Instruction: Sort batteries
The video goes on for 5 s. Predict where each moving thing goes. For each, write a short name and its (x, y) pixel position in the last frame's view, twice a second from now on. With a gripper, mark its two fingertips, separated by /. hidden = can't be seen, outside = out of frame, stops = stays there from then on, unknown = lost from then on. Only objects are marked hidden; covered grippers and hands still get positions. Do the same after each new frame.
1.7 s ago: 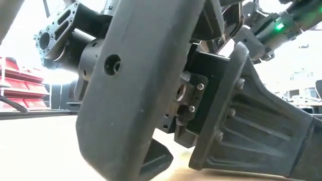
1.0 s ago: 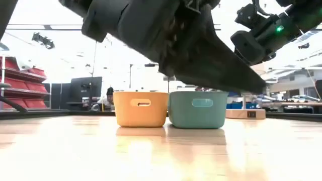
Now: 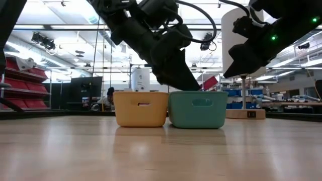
robot's left gripper: (195, 92)/(199, 89) (180, 93)/(184, 88) (156, 63)/(155, 56) (53, 98)/(27, 85) outside outside outside outside outside (2, 119)/outside (50, 100)/(47, 100)
robot's right gripper: (226, 76)/(231, 74) (226, 77)/(231, 74) (226, 77)/(231, 74) (226, 78)/(231, 75) (227, 79)/(232, 76) (227, 79)/(233, 77) (228, 80)/(233, 77) (229, 81)/(233, 78) stops

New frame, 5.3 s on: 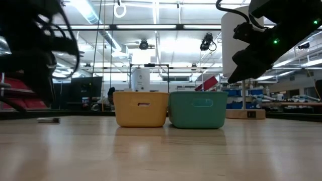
gray marker with black cap: (49, 120) (57, 119) (66, 118) (54, 118) (31, 118) (16, 118) (9, 118) stops
robot's left gripper: (53, 100)/(52, 103) (57, 120)/(58, 125) (73, 117)/(73, 117) (108, 83)/(108, 83) (81, 98)/(84, 98) (45, 107)/(48, 107) (20, 100)/(23, 104) (7, 112)/(15, 118) (14, 110)/(25, 119) (10, 114)/(18, 121) (14, 108)/(17, 112)

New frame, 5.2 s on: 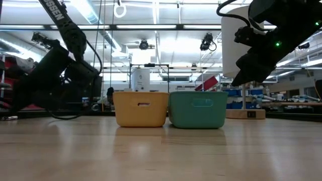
gray marker with black cap: (9, 118) (13, 118) (18, 119) (23, 120) (28, 121) (15, 122) (11, 122) (28, 121) (52, 114) (84, 96) (163, 60)
robot's left gripper: (9, 111)/(10, 112) outside/(0, 119) (26, 107)/(26, 107) (45, 105)/(45, 105) (38, 116)/(45, 115) (20, 125)/(25, 127) (20, 128)/(19, 129) (44, 118)/(43, 121) (38, 126)/(36, 129) (69, 111)/(69, 111) (170, 50)/(171, 48)

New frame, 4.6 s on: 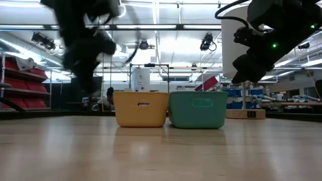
gray marker with black cap: (91, 93) (181, 52) (192, 72) hidden hidden hidden hidden hidden hidden hidden hidden
dark marker: hidden hidden hidden hidden hidden hidden hidden hidden (132, 33) (172, 45) hidden
robot's left gripper: (88, 99)/(88, 99) (181, 52)/(182, 50) (193, 70)/(196, 66) (163, 52)/(164, 41) outside outside outside outside (85, 50)/(82, 50) (196, 27)/(196, 26) (202, 73)/(205, 70)
robot's right gripper: (233, 82)/(237, 79) (234, 82)/(238, 79) (232, 79)/(236, 76) (229, 77)/(233, 74) (229, 77)/(233, 75) (229, 78)/(233, 75) (229, 79)/(233, 76) (229, 79)/(233, 76) (229, 78)/(233, 76) (229, 79)/(233, 76) (235, 89)/(237, 87)

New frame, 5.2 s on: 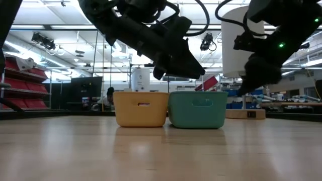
robot's left gripper: (199, 77)/(204, 73) (185, 39)/(189, 30) (148, 54)/(152, 48) (139, 69)/(143, 64) (139, 67)/(143, 61) (136, 62)/(139, 56) (141, 32)/(142, 22) (114, 3)/outside (105, 12)/(102, 4) (105, 34)/(103, 27) (94, 37)/(91, 31)
robot's right gripper: (238, 94)/(240, 92) (250, 96)/(248, 96) (247, 101)/(247, 101) (221, 117)/(220, 117) (208, 114)/(208, 114) (224, 117)/(224, 117) (215, 65)/(215, 65) outside outside outside outside

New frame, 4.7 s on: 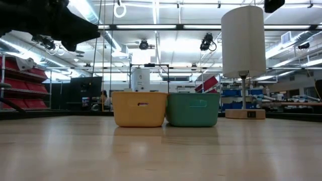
robot's left gripper: (101, 35)/(98, 29) (96, 43)/(93, 37) (98, 49)/(96, 43) (94, 62)/(92, 57) (91, 62)/(88, 56) (86, 52)/(82, 45) (86, 52)/(82, 46) (86, 52)/(83, 46) (87, 53)/(83, 47) (84, 54)/(84, 54) (85, 50)/(85, 50)
robot's right gripper: outside outside (259, 4)/(258, 4) (269, 7)/(269, 7) (263, 25)/(263, 25) (262, 23)/(262, 23) (260, 30)/(260, 30) (262, 23)/(262, 23) (256, 32)/(256, 32) (258, 35)/(258, 35) (256, 30)/(256, 30)

